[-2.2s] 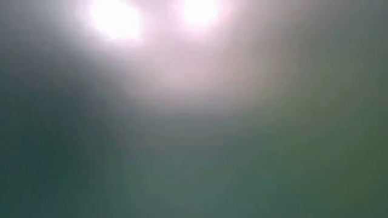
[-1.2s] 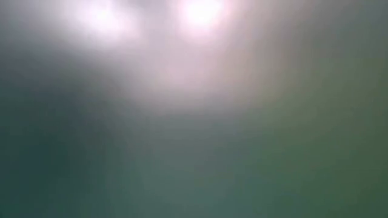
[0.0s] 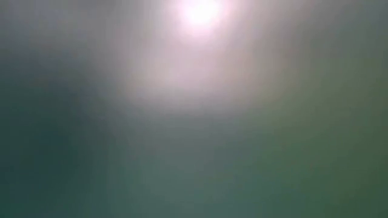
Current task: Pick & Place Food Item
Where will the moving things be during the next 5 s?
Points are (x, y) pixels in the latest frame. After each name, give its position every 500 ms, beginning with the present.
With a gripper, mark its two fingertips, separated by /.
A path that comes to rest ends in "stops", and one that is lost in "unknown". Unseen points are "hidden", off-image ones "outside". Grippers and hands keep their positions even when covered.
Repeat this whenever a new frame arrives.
robot's left gripper: (113, 62)/(135, 48) (62, 74)/(96, 67) (13, 90)/(60, 89) (7, 109)/(56, 109) (19, 114)/(64, 113) (20, 117)/(66, 115) (24, 118)/(69, 116) (15, 120)/(62, 119) (18, 131)/(63, 128) (23, 131)/(61, 128) (27, 131)/(57, 129)

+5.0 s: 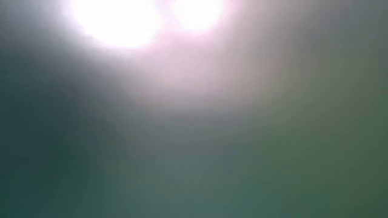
robot's left gripper: (27, 131)/(57, 129) (35, 129)/(60, 127) (33, 106)/(73, 100) (32, 111)/(83, 103) (35, 115)/(82, 115) (29, 122)/(78, 123) (26, 127)/(75, 128) (26, 131)/(73, 132) (30, 131)/(67, 132) (37, 126)/(73, 127) (46, 117)/(80, 117)

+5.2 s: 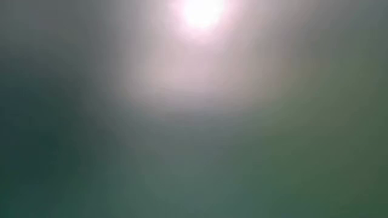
dark blurry food item: hidden hidden hidden hidden hidden hidden hidden (169, 22) (177, 52) (165, 77) (151, 100)
robot's left gripper: (45, 117)/(81, 117) (45, 117)/(80, 117) (49, 116)/(83, 115) (74, 95)/(106, 94) (109, 68)/(137, 60) (102, 39)/(139, 27) (116, 10)/outside (148, 36)/(189, 15) (142, 56)/(190, 41) (132, 77)/(179, 65) (116, 95)/(165, 87)

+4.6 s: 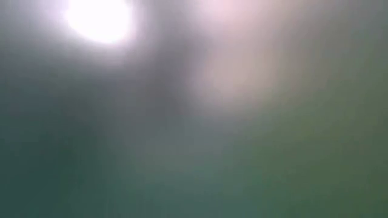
dark blurry food item: (162, 82) (149, 104) (145, 115) (154, 123) (160, 130) stops
robot's left gripper: (129, 82)/(178, 70) (115, 96)/(169, 87) (118, 90)/(178, 78) (132, 69)/(183, 57) (128, 54)/(165, 48) (101, 62)/(132, 68) (88, 76)/(116, 88) (96, 86)/(127, 91) (98, 90)/(128, 94) (103, 94)/(132, 98) (81, 94)/(107, 101)

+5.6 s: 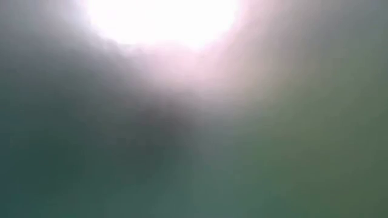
robot's left gripper: (70, 96)/(95, 102) (62, 111)/(83, 118) (58, 122)/(76, 127) (58, 123)/(76, 127) (45, 131)/(63, 133) (56, 131)/(71, 133) (55, 131)/(66, 133) stops

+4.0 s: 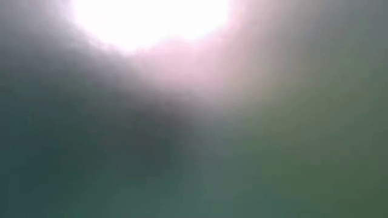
robot's left gripper: (55, 131)/(66, 133) (57, 131)/(68, 133) (56, 131)/(67, 133) (57, 131)/(68, 133) (57, 131)/(68, 132) (70, 115)/(84, 115) (96, 88)/(110, 86) (114, 68)/(128, 64) (123, 50)/(137, 40) (131, 37)/(146, 19) (166, 11)/outside

